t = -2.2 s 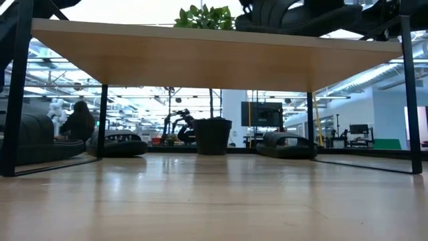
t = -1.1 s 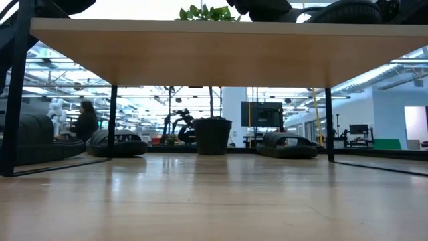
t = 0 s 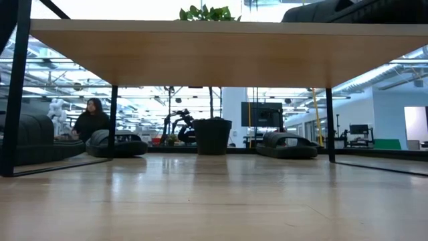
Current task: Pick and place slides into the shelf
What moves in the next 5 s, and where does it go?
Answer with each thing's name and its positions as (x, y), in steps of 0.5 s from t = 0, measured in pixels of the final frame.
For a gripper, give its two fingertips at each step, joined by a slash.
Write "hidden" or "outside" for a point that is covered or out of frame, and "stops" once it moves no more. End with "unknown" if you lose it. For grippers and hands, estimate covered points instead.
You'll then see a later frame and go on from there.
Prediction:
left gripper: outside outside outside outside (120, 13)/(128, 4) (117, 26)/(124, 22) (110, 28)/(118, 24) (102, 30)/(112, 26) (96, 31)/(107, 28) (91, 33)/(102, 30) (87, 35)/(97, 32)

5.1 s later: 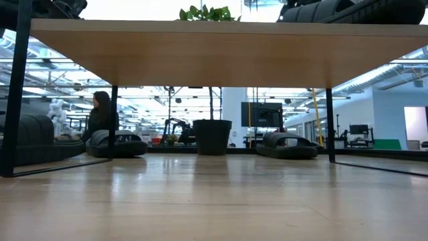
black slide sandal: (354, 12) (354, 12) (354, 12) (354, 12) (354, 12) (354, 12) (354, 12) (342, 12) (333, 11) (333, 9) (334, 7)
right gripper: (278, 28)/(294, 28) (283, 21)/(303, 17) (293, 21)/(318, 17) (294, 25)/(321, 20) (294, 27)/(320, 22) (295, 26)/(314, 22) (297, 24)/(309, 20) (295, 22)/(305, 19) (293, 21)/(303, 17) stops

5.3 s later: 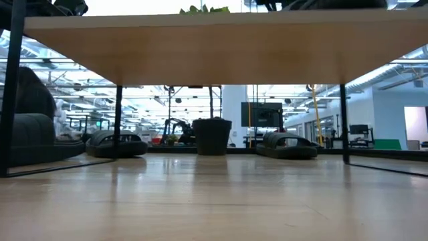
wooden shelf with black frame: (229, 53) (228, 54) (227, 49) (227, 46) (227, 46) (227, 46) (227, 46) (227, 46) (227, 46) (227, 46) (229, 43)
right gripper: (294, 17)/(304, 13) (292, 15)/(309, 11) (288, 15)/(314, 10) outside outside outside outside outside outside outside outside

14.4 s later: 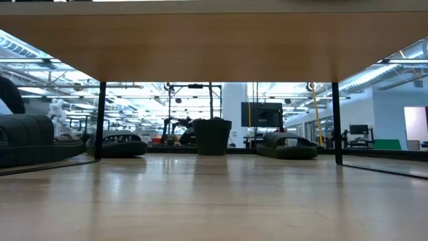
black slide sandal: (117, 144) (117, 144) (117, 144) (117, 144) (117, 144) (117, 144) (116, 145) (125, 142) (128, 138) hidden hidden
left gripper: outside outside (90, 86)/(120, 93) (110, 110)/(116, 100) (103, 123)/(111, 112) (102, 133)/(112, 124) (100, 137)/(112, 133) (113, 133)/(121, 130) (119, 126)/(126, 123) outside outside

